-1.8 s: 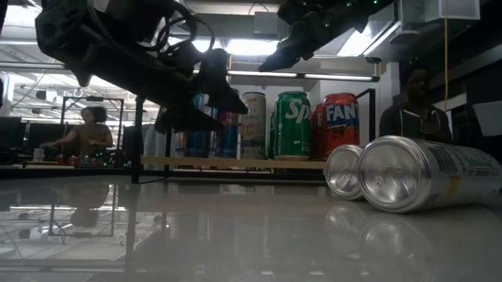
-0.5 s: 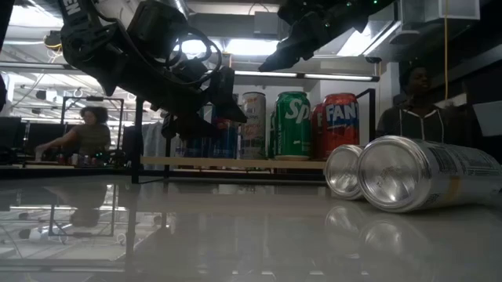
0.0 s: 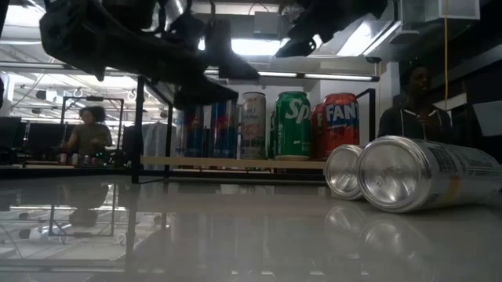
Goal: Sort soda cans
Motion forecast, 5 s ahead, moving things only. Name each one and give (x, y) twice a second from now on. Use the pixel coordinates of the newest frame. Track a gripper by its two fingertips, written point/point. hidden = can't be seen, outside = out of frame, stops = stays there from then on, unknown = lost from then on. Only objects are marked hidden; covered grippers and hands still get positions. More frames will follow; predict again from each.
white Celsius can: (430, 174) (430, 174) (430, 174) (430, 174) (430, 174) (430, 174) (427, 174) (420, 173) (422, 173) (436, 173) (430, 158)
white Celsius can: (376, 172) (376, 172) (376, 172) (376, 172) (376, 172) (376, 172) (375, 172) (371, 172) (365, 172) stops
robot's left gripper: (239, 95)/(258, 78) (241, 88)/(259, 68) (241, 89)/(259, 68) (247, 88)/(263, 64) stops
robot's right gripper: (287, 33)/(277, 52) outside/(297, 31) (398, 14)/(359, 52) (496, 49)/(425, 94) outside/(428, 110) (487, 113)/(418, 130) outside/(428, 166) outside/(436, 192) (499, 200)/(443, 192) outside/(477, 194) outside/(474, 168)

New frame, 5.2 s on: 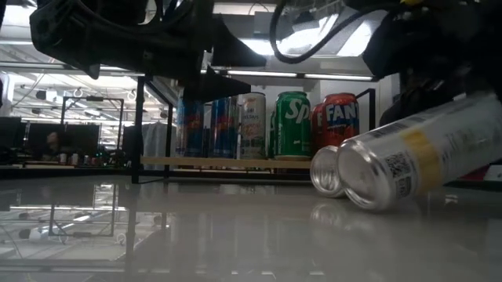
white Celsius can: (424, 150) (383, 130) (345, 115) (312, 107) (297, 109) (289, 109) (287, 113) (271, 102) (258, 93) (251, 83) (247, 80)
robot's left gripper: (251, 88)/(265, 63) (251, 91)/(256, 54) (239, 110)/(246, 78) (227, 132)/(239, 108) (225, 136)/(239, 115) (225, 138)/(241, 119) (236, 118)/(251, 94) (244, 90)/(256, 66) (259, 69)/(271, 51) (265, 83)/(278, 73) (265, 91)/(277, 82)
robot's right gripper: outside/(471, 156) (440, 86)/(418, 122) (392, 69)/(386, 106) (344, 68)/(349, 103) (322, 65)/(330, 100) (308, 60)/(320, 96) (303, 69)/(317, 100) (287, 66)/(314, 97) (264, 49)/(293, 80) (259, 41)/(289, 73) (255, 37)/(283, 70)

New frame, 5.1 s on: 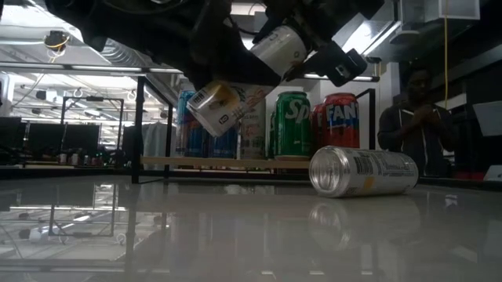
white Celsius can: (247, 81) (247, 81) (247, 82) (247, 82) (248, 78) (254, 59) (263, 37) (265, 29) (264, 20) stops
robot's left gripper: (266, 91)/(276, 83) (266, 90)/(275, 82) (266, 90)/(275, 82) (266, 90)/(275, 82) (269, 89)/(278, 75) (276, 82)/(280, 52) (291, 49)/(288, 8) (294, 39)/outside (295, 28)/outside (295, 27)/outside (296, 32)/outside
robot's right gripper: (255, 37)/(283, 70) (256, 38)/(285, 71) (255, 41)/(284, 74) (250, 38)/(287, 82) (264, 18)/(279, 71) outside/(274, 20) outside outside outside outside outside

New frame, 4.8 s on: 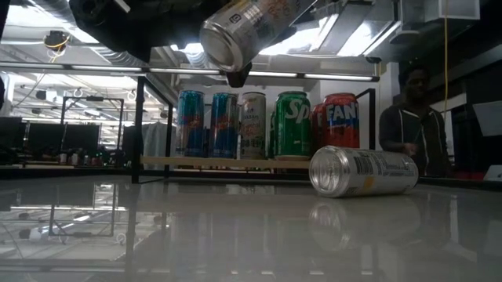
white Celsius can: (262, 16) (264, 20) (267, 25) (274, 24) (275, 20) (259, 62) (253, 95) (255, 109) (256, 118) stops
robot's left gripper: (295, 27)/outside (297, 36)/outside (294, 56)/outside (277, 104)/(280, 54) (247, 135)/(242, 85) (249, 134)/(251, 93) (249, 135)/(252, 94) (249, 135)/(253, 96) (250, 134)/(256, 97) stops
robot's right gripper: outside outside outside/(277, 0) outside outside (260, 22)/(257, 39) (256, 65)/(257, 76) (260, 79)/(259, 86) (262, 92)/(262, 97) stops

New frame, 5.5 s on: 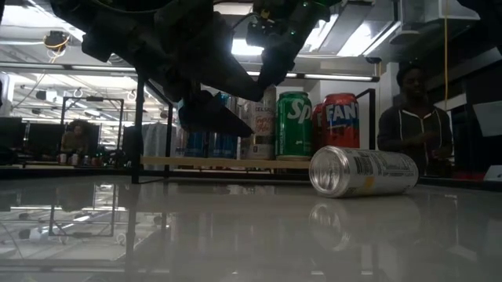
robot's left gripper: (250, 134)/(259, 100) (250, 134)/(259, 99) (250, 134)/(259, 99) (250, 134)/(259, 99) (250, 134)/(259, 99) (250, 134)/(259, 99) (252, 132)/(261, 97) (255, 128)/(264, 91) (262, 109)/(278, 73) (281, 94)/(306, 54) (329, 125)/(369, 103)
robot's right gripper: (256, 89)/(258, 95) (254, 89)/(257, 94) (255, 48)/(256, 60) (270, 50)/(261, 68) (268, 78)/(266, 89) (262, 76)/(261, 87) (288, 15)/(276, 38) (353, 21)/(333, 42) (432, 87)/(410, 96) (459, 132)/(435, 127) (474, 127)/(443, 124)

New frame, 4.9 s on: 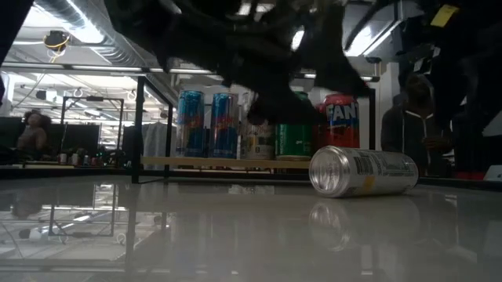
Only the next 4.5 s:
white Celsius can: (364, 172) (364, 172) (365, 172) (368, 172) (369, 172) (370, 172) (372, 172) (387, 144) (389, 135) (395, 133)
robot's left gripper: (330, 117)/(370, 92) (324, 149)/(364, 132) (319, 158)/(359, 146) (321, 173)/(362, 164) (334, 179)/(377, 169) (340, 179)/(372, 170) (344, 180)/(370, 173) (359, 152)/(386, 137) (362, 146)/(389, 129) (365, 143)/(393, 127)
robot's right gripper: (473, 131)/(443, 127) (459, 108)/(426, 108) (441, 105)/(413, 105) (437, 104)/(410, 104) (433, 103)/(407, 103) (435, 103)/(408, 104) (446, 82)/(418, 89) (453, 93)/(438, 96) (446, 117)/(438, 115) (441, 114)/(429, 116)

